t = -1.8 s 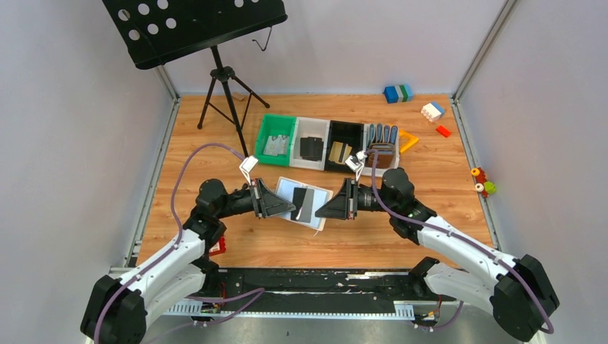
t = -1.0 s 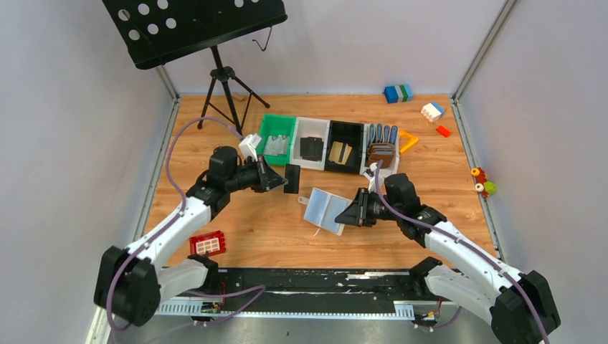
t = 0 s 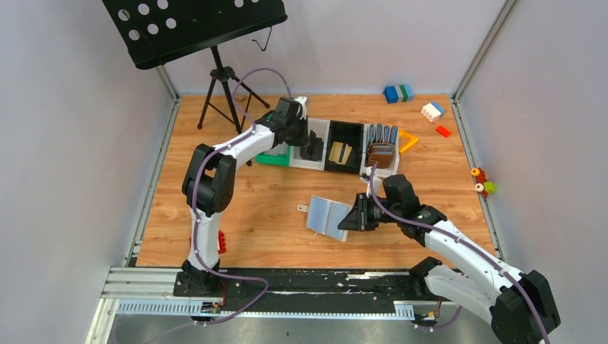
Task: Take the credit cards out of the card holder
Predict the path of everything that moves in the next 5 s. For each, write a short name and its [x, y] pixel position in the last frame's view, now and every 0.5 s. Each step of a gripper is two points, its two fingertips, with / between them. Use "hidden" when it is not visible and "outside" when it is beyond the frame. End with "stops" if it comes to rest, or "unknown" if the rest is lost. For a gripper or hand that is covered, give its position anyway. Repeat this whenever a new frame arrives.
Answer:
card holder with blue sleeves: [329, 218] [324, 212] [317, 207] [309, 206] [303, 212] [299, 217] [296, 223] stops
robot's left gripper: [309, 143]/[310, 143] [284, 138]/[305, 140] [272, 200]/[290, 204] [288, 216]/[295, 216] [286, 215]/[286, 215] [288, 226]/[288, 226] stops
robot's right gripper: [339, 226]/[340, 226] [338, 225]/[339, 225] [329, 213]/[329, 213] [323, 217]/[323, 217] [313, 221]/[314, 221] [310, 223]/[312, 223] [306, 220]/[308, 221] [300, 223]/[307, 223] [295, 223]/[311, 223] [305, 226]/[311, 226] [298, 223]/[305, 223]

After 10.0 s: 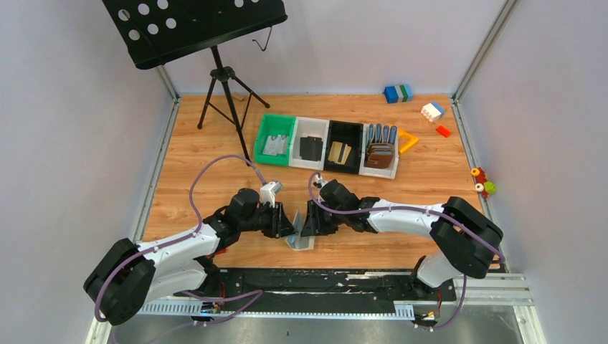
robot's left gripper: [294, 231]/[298, 232] [293, 231]/[298, 232] [293, 231]/[298, 232] [294, 230]/[297, 231] [295, 229]/[295, 229] [293, 229]/[294, 229] [289, 230]/[289, 230] [290, 228]/[291, 228] [290, 229]/[291, 229] [291, 228]/[292, 228] [285, 228]/[286, 228]
robot's right gripper: [302, 234]/[309, 233] [299, 231]/[313, 231] [298, 230]/[310, 230] [298, 229]/[308, 230] [300, 230]/[310, 230] [304, 234]/[315, 235] [305, 230]/[320, 232] [306, 233]/[322, 236] [308, 235]/[318, 237] stops

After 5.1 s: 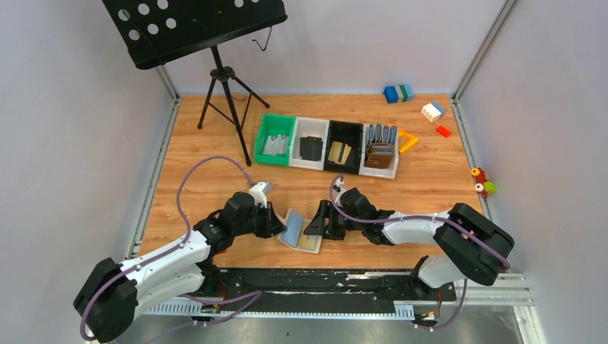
card holder with blue sleeves: [300, 232] [300, 232] [300, 233] [303, 224] [306, 215] [308, 215] [309, 214] [305, 215] [299, 219] stops
gold credit card: [309, 235] [309, 235] [310, 236] [314, 226] [318, 216] [319, 216] [320, 214] [316, 215] [311, 219] stops
robot's left gripper: [285, 228]/[286, 228] [281, 230]/[285, 230] [287, 238]/[289, 238] [289, 226]/[289, 226] [292, 221]/[292, 221] [294, 218]/[294, 218] [275, 213]/[282, 213] [298, 222]/[302, 223] [300, 219]/[303, 219] [298, 215]/[300, 215] [301, 212]/[301, 212]
robot's right gripper: [305, 232]/[315, 235] [311, 234]/[312, 234] [310, 233]/[312, 233] [302, 229]/[316, 233] [314, 218]/[319, 218] [317, 220]/[318, 220] [319, 218]/[320, 218] [311, 220]/[312, 220] [308, 224]/[309, 224] stops

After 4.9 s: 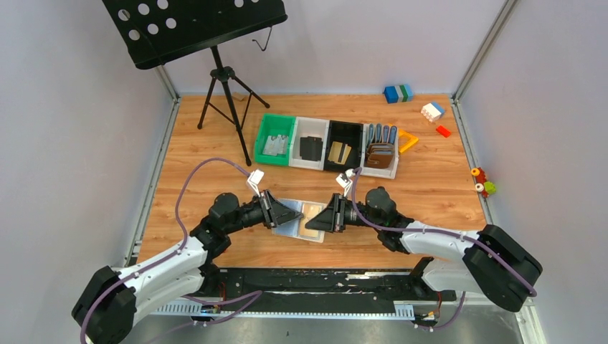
card holder with blue sleeves: [299, 220] [304, 222] [310, 215] [309, 208] [309, 203] [310, 207] [310, 209] [305, 209] [301, 209] [299, 204] [300, 204]
gold credit card: [312, 221] [312, 222] [315, 216] [316, 210] [316, 206] [317, 209] [318, 211] [316, 213] [311, 212] [309, 207] [309, 207]
robot's left gripper: [301, 214]/[302, 213] [298, 211]/[298, 211] [286, 220]/[293, 221] [290, 218]/[293, 215] [289, 214]/[291, 209] [287, 210]/[290, 205] [290, 212]/[292, 209] [285, 210]/[285, 209] [283, 208]/[283, 207] stops
robot's right gripper: [305, 225]/[306, 225] [306, 225]/[307, 225] [311, 218]/[311, 218] [311, 211]/[311, 210] [310, 208]/[311, 208] [314, 211]/[314, 211] [313, 214]/[313, 214] [311, 215]/[311, 215] [307, 218]/[310, 218] [310, 220]/[312, 219] [314, 219]/[315, 219]

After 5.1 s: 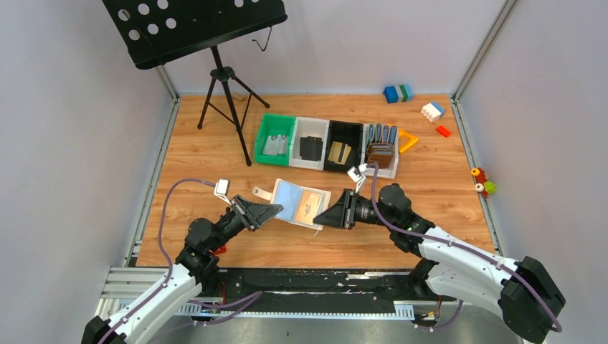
card holder with blue sleeves: [300, 204] [303, 208] [306, 211] [307, 213] stops
gold credit card: [309, 207] [310, 209] [312, 211] [312, 213] [309, 214] stops
robot's left gripper: [280, 204]/[280, 204] [281, 209]/[282, 207] [272, 209]/[281, 209] [295, 216]/[298, 216] [296, 215]/[299, 215] [298, 217]/[299, 216] [299, 215]/[299, 215] [299, 217]/[299, 217] [299, 222]/[299, 222] stops
robot's right gripper: [314, 219]/[315, 219] [315, 219]/[315, 219] [319, 222]/[319, 222] [315, 224]/[315, 224] [313, 225]/[313, 225] [313, 226]/[313, 226] [312, 228]/[312, 227] [312, 228]/[312, 228] [312, 232]/[312, 232] [315, 222]/[315, 222] [315, 220]/[315, 220]

